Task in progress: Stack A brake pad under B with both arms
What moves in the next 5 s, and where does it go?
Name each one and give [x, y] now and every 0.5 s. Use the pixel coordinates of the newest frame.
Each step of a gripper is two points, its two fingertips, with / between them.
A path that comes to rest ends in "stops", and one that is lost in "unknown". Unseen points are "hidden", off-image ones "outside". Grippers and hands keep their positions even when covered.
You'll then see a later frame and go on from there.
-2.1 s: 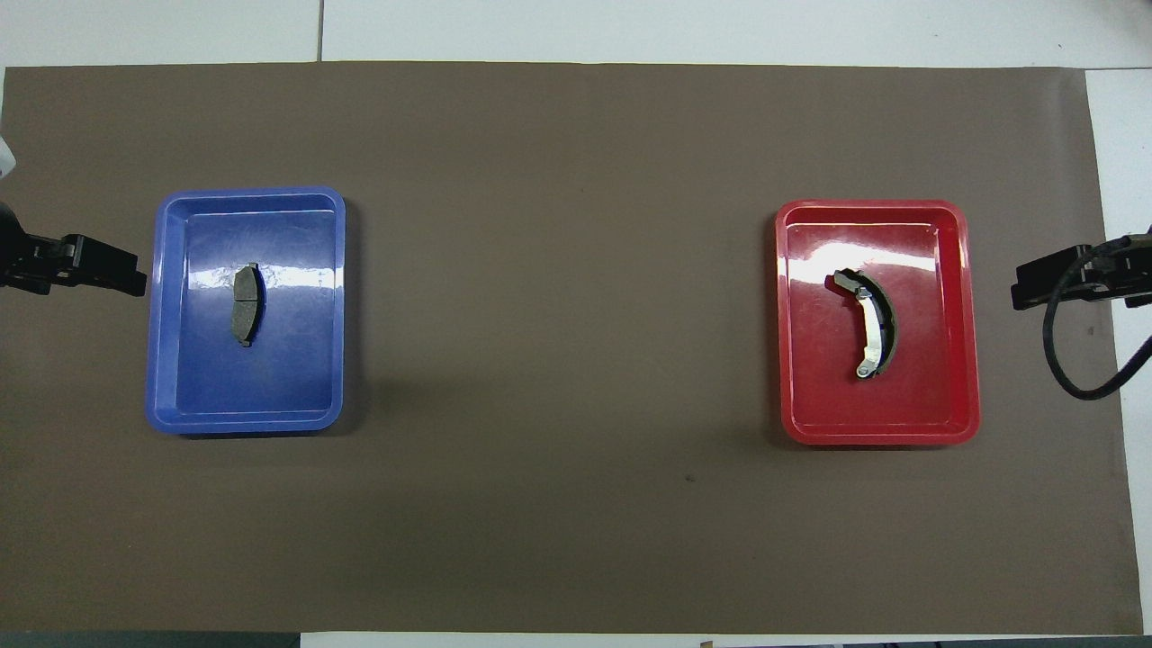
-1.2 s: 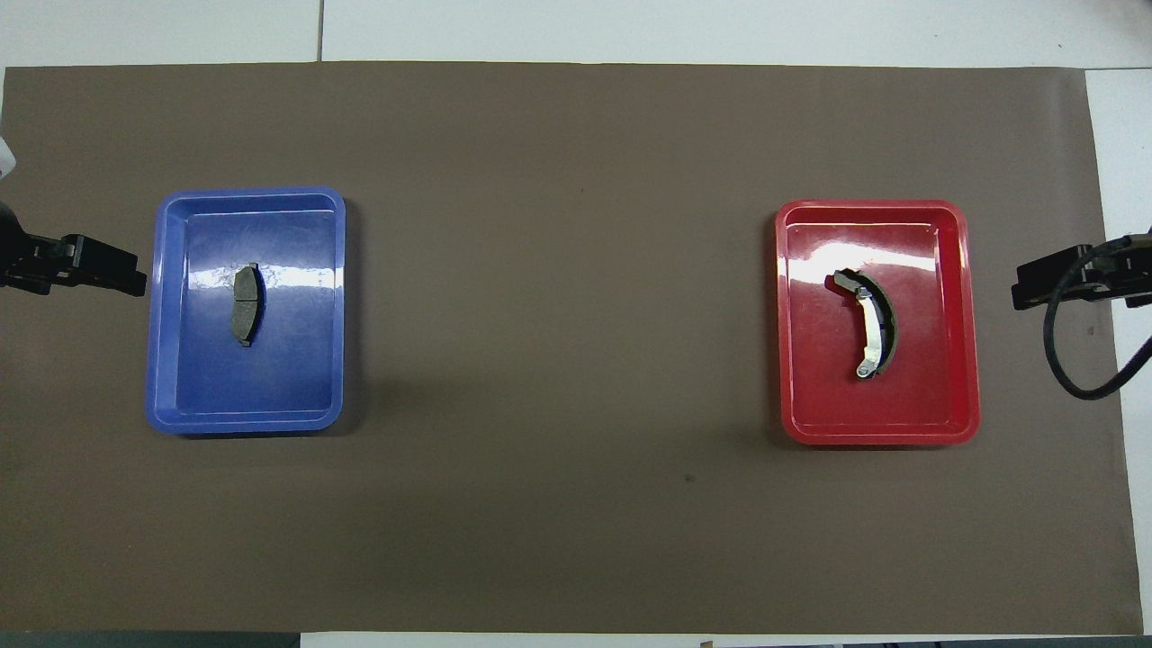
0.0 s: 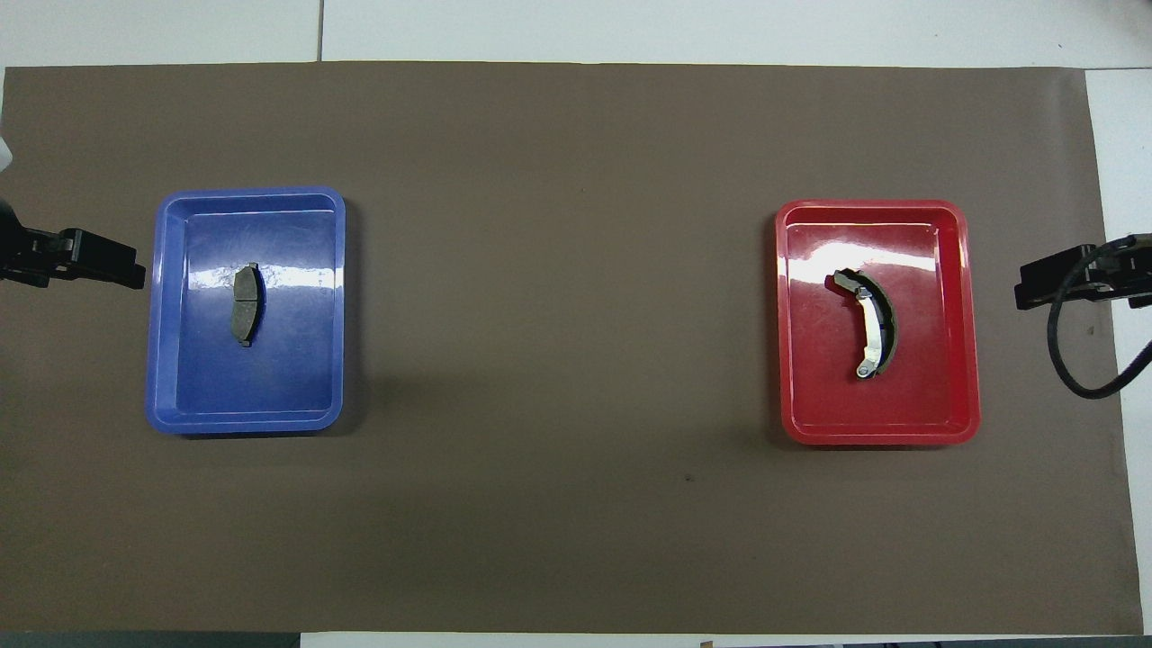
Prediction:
flat grey brake pad: [247, 304] [247, 304] [247, 304] [247, 304] [247, 304] [247, 301] [290, 289] [449, 294] [537, 325] stops
curved black and silver brake shoe: [868, 324] [868, 324] [868, 324] [868, 324] [868, 324] [868, 324] [868, 324] [868, 324] [862, 324] [836, 315] [732, 316]
robot's left gripper: [128, 273]/[37, 274] [147, 263]/[60, 262] [221, 273]/[149, 273] [262, 284]/[199, 284] [274, 292]/[217, 293] [255, 291]/[229, 292] [276, 262]/[249, 260] [466, 277]/[439, 275] [546, 310]/[521, 310] [556, 310]/[502, 309] [445, 270]/[377, 269]
robot's right gripper: [1133, 293]/[1026, 295] [1134, 293]/[1027, 295] [1134, 293]/[1027, 295] [1132, 295]/[1025, 297] [1065, 292]/[972, 294] [944, 292]/[875, 297] [908, 312]/[846, 321] [900, 314]/[849, 322] [890, 316]/[862, 320] [863, 307]/[834, 311] [757, 320]/[727, 316]

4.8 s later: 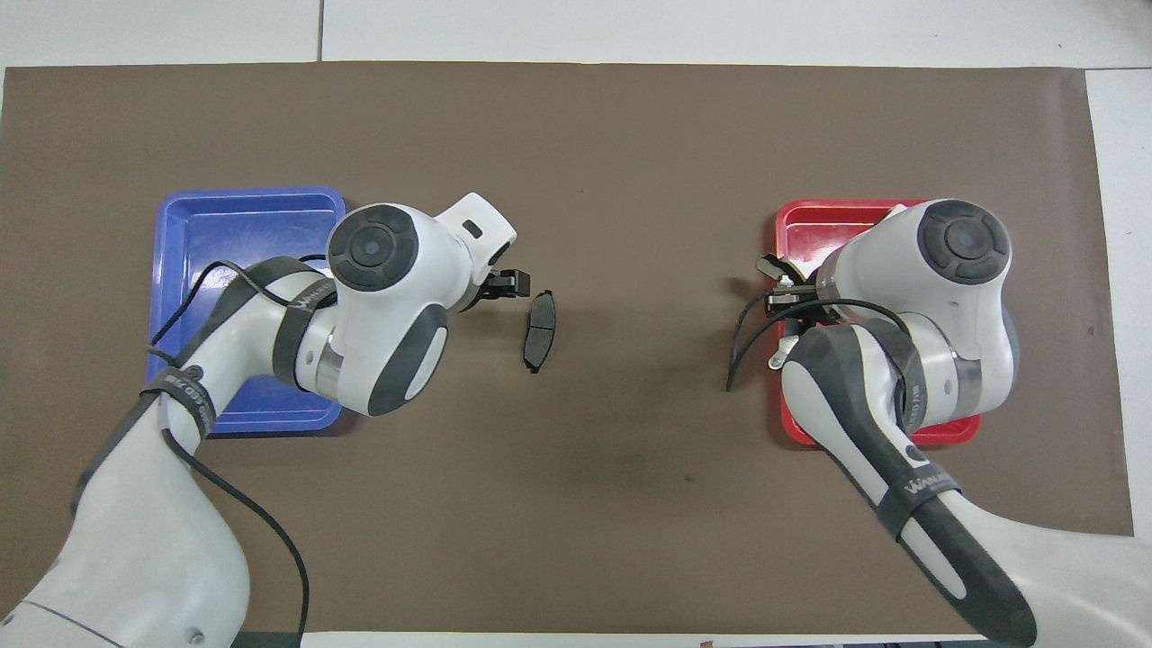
curved black and silver brake shoe: [792, 311] [653, 322] [593, 325] [548, 328] stops
robot's left gripper: [510, 283]/[445, 285] [330, 254]/[258, 249] [172, 251]/[93, 241] [96, 280]/[9, 267] [107, 283]/[18, 275] [125, 289]/[36, 281] [120, 290]/[31, 282] [117, 290]/[28, 282] [117, 285]/[28, 278] [114, 275]/[23, 267] [114, 275]/[23, 268]
robot's right gripper: [816, 310]/[787, 311] [673, 331]/[645, 323] [598, 327]/[570, 320] [573, 337]/[546, 332] [573, 337]/[546, 332] [573, 337]/[545, 332] [584, 341]/[525, 332] [639, 310]/[573, 299] [844, 241]/[764, 227] [1051, 262]/[954, 248] [1121, 281]/[1016, 266]

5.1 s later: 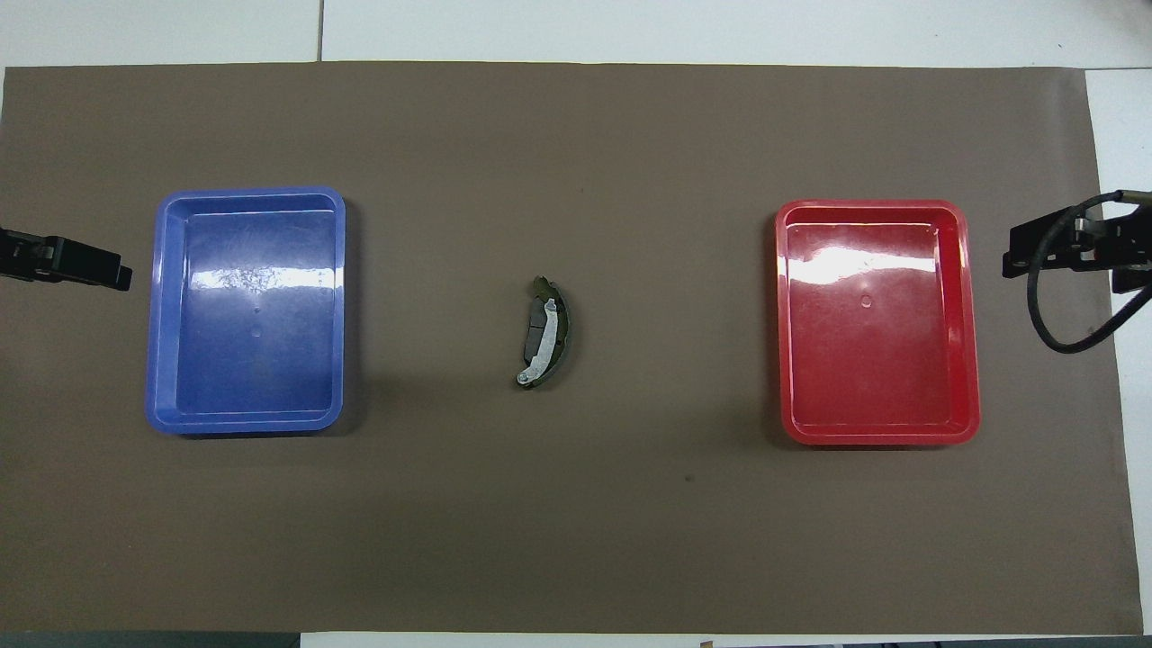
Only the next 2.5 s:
robot's right gripper: [1117, 277]/[1012, 264] [1139, 271]/[1028, 264] [1123, 263]/[1015, 257] [1114, 254]/[1008, 248] stops

